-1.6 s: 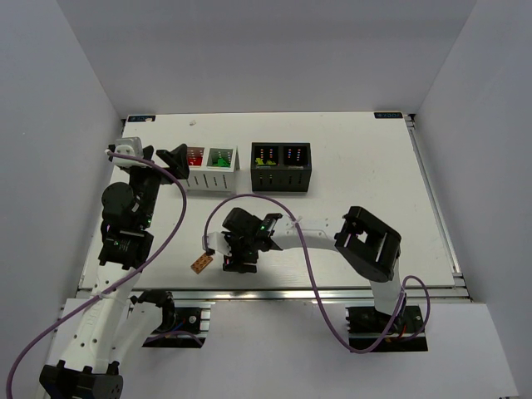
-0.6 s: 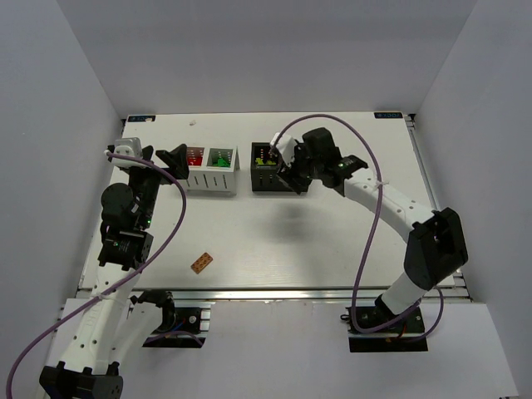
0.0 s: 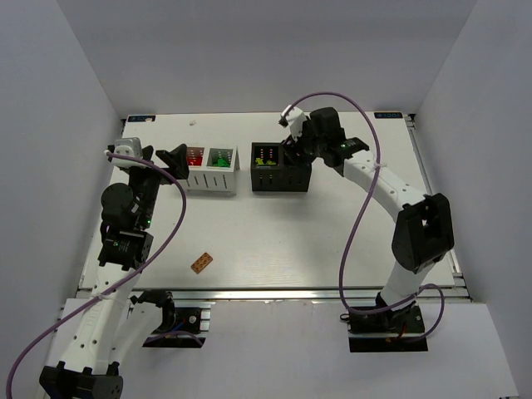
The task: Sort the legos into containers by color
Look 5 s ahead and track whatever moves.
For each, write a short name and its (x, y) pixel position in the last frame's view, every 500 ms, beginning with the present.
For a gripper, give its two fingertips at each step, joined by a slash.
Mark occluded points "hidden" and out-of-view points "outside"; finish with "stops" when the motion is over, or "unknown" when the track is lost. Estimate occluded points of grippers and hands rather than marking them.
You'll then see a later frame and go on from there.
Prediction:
robot's left gripper: (153, 145)/(184, 144) (154, 147)/(184, 145) (155, 147)/(184, 144) (189, 168)/(200, 166) (189, 226)/(210, 219) (183, 249)/(206, 240) (185, 262)/(209, 252) (190, 264)/(214, 255) (190, 270)/(215, 261) (192, 266)/(216, 258) (194, 262)/(215, 255)
robot's right gripper: (290, 158)/(303, 143) (289, 159)/(301, 145) (290, 159)/(307, 142) (294, 196)/(300, 177) (295, 235)/(299, 212) (297, 235)/(302, 209) stops

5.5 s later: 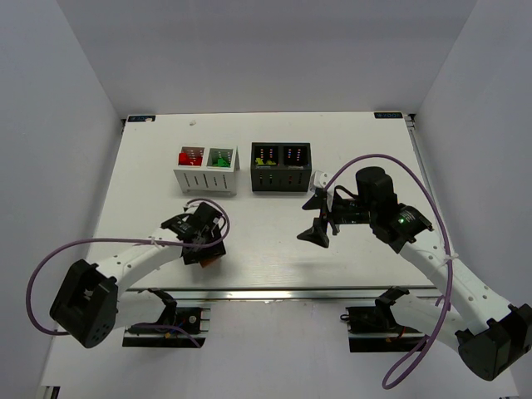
flat orange lego plate: (209, 259) (238, 220) (284, 174) hidden hidden hidden hidden hidden (295, 163) stops
robot's left gripper: (198, 260)/(220, 254) (227, 218)/(249, 215) (278, 168)/(299, 169) (290, 145)/(311, 149) (289, 148)/(310, 153) (287, 149)/(307, 153) (285, 148)/(309, 153) (273, 152)/(300, 159) (236, 160)/(263, 168) (226, 174)/(253, 185) (225, 171)/(252, 182)
robot's right gripper: (296, 235)/(302, 208) (298, 234)/(304, 206) (309, 227)/(320, 197) (309, 227)/(320, 197) (309, 227)/(320, 197) (309, 227)/(320, 198) (309, 227)/(320, 198) (308, 227)/(320, 198) (308, 213)/(325, 190) (318, 203)/(339, 186) (325, 194)/(350, 180)

